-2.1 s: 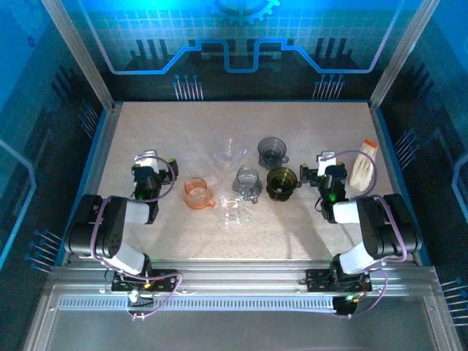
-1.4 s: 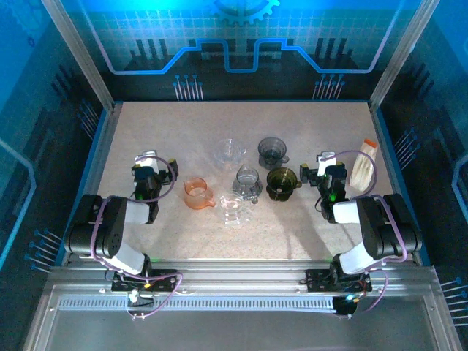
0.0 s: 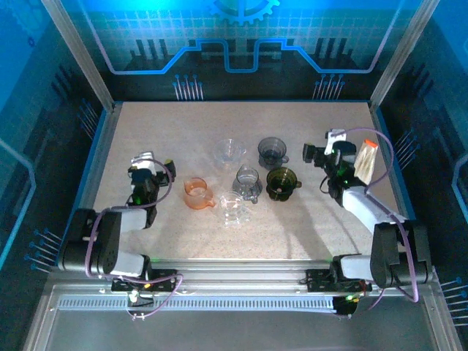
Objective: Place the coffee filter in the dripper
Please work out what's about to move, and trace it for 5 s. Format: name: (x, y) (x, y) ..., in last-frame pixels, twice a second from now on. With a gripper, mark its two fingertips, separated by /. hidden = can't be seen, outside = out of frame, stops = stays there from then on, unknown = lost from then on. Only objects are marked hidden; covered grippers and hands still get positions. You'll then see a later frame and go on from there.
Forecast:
robot's left gripper: (141, 166)/(166, 162) (125, 160)/(143, 142) (149, 161)/(161, 145) (186, 178)/(200, 168) (192, 189)/(206, 181) (194, 194)/(207, 185) (196, 196)/(209, 187) (196, 197)/(210, 188) (196, 197)/(211, 187) (191, 196)/(208, 186) (190, 198)/(207, 188)
robot's right gripper: (310, 145)/(336, 146) (308, 140)/(331, 149) (275, 155)/(297, 158) (254, 178)/(272, 173) (242, 219)/(255, 209) (243, 222)/(253, 212) (244, 223)/(248, 219) (246, 229)/(248, 225) (245, 233)/(255, 220) (228, 169)/(244, 160) (232, 151)/(247, 146)

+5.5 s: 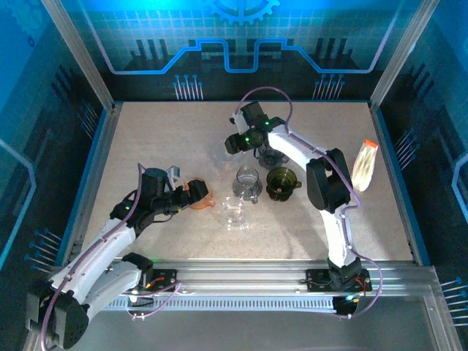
clear dripper: (230, 154) (226, 155) (223, 152) (225, 148) (231, 160) (237, 195) (236, 201) stops
robot's left gripper: (190, 200)/(207, 190) (190, 200)/(207, 190) (189, 201)/(207, 191) (187, 201)/(205, 191) (179, 197)/(198, 187) stops
robot's right gripper: (229, 148)/(240, 144) (233, 147)/(236, 146) (234, 146)/(234, 146) (234, 134)/(234, 134) (250, 143)/(250, 143) (252, 189)/(252, 189) (247, 188)/(247, 188) (246, 189)/(247, 189) (241, 192)/(254, 188) (259, 172)/(276, 170) (328, 154)/(344, 161)

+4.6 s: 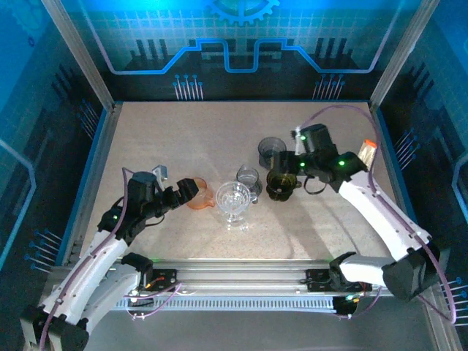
filter pack with orange top: (363, 166) (363, 166) (363, 166) (363, 166) (363, 166) (359, 162) (339, 152) (319, 142) (311, 139) stops
robot's right gripper: (276, 162)/(293, 163) (334, 156)/(350, 163) (350, 146)/(362, 150) (354, 147)/(364, 150) (356, 149)/(361, 151) (358, 150)/(358, 150) (330, 126)/(330, 126) (307, 124)/(307, 124) (301, 125)/(306, 126) (301, 118)/(312, 119) (305, 131)/(313, 133)

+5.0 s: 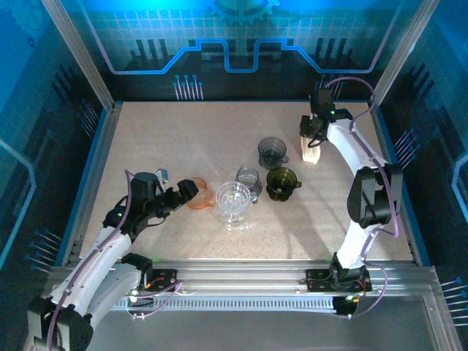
white paper coffee filter: hidden hidden hidden hidden hidden (315, 143) (315, 142) (297, 149) (247, 174) (241, 191) (230, 195)
robot's right gripper: (305, 131)/(313, 132) (308, 136)/(314, 138) (312, 138)/(317, 139) (315, 138)/(315, 138) (316, 136)/(316, 136) (320, 133)/(320, 133) (329, 130)/(329, 130) (289, 137)/(289, 137) (255, 170)/(255, 170) (242, 188)/(242, 188) (231, 194)/(231, 194)

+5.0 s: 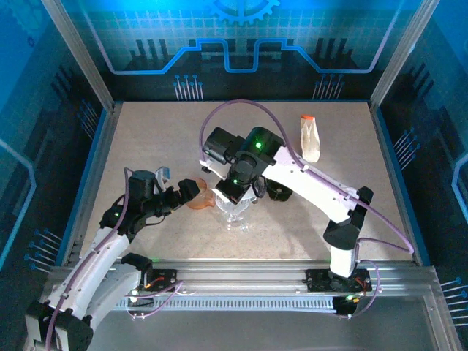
robot's left gripper: (182, 200)/(199, 188) (183, 200)/(199, 189) (184, 199)/(200, 188) (197, 186)/(211, 181) (209, 192)/(226, 193) (206, 193)/(220, 194) (205, 193)/(221, 194) (205, 196)/(217, 195) (209, 196)/(222, 195) (216, 203)/(224, 201) (211, 202)/(222, 199)
robot's right gripper: (231, 194)/(231, 194) (230, 206)/(230, 206) (225, 209)/(234, 199) (235, 195)/(250, 184) (247, 189)/(263, 180) (251, 192)/(266, 185) (246, 190)/(263, 181) (248, 192)/(260, 185) stops

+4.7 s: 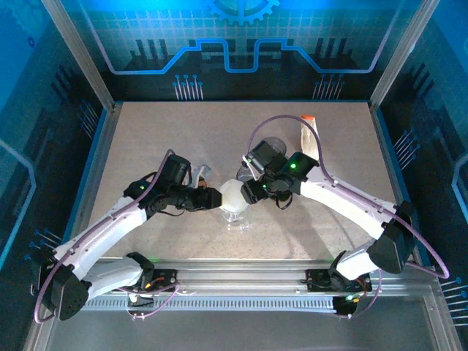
robot's right gripper: (248, 194)/(262, 187) (241, 192)/(258, 183) (233, 200)/(249, 189) (234, 203)/(249, 192) (234, 203)/(249, 192) (234, 203)/(249, 192) (233, 203)/(249, 191) (233, 197)/(250, 186) (245, 199)/(262, 190) (244, 198)/(262, 188) (247, 187)/(266, 178)

